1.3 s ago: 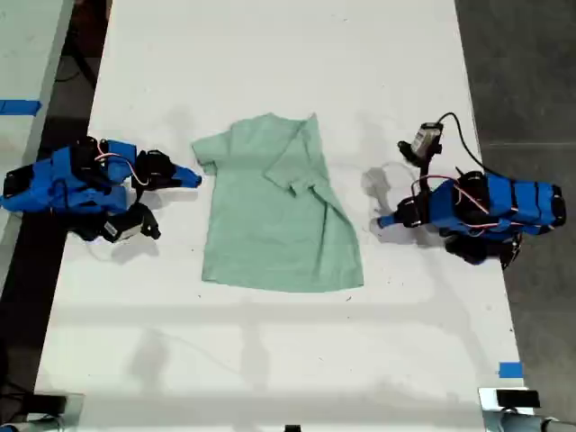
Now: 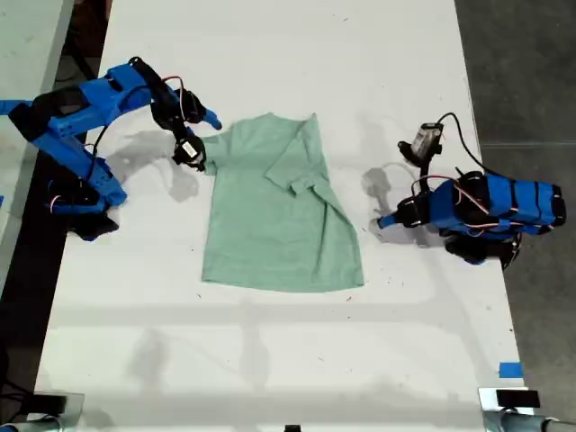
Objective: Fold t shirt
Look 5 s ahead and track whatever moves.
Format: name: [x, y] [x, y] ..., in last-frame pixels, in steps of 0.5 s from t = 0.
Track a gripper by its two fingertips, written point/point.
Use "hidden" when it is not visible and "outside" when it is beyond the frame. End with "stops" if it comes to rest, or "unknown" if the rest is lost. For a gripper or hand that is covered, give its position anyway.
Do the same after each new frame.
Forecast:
mint green t-shirt: [277, 211] [270, 212] stops
robot's left gripper: [205, 123]/[222, 116] [203, 147]/[205, 147] [193, 130]/[194, 130] [260, 149]/[267, 148] [220, 103]/[221, 103] [196, 210]/[196, 210] [195, 226]/[196, 227] stops

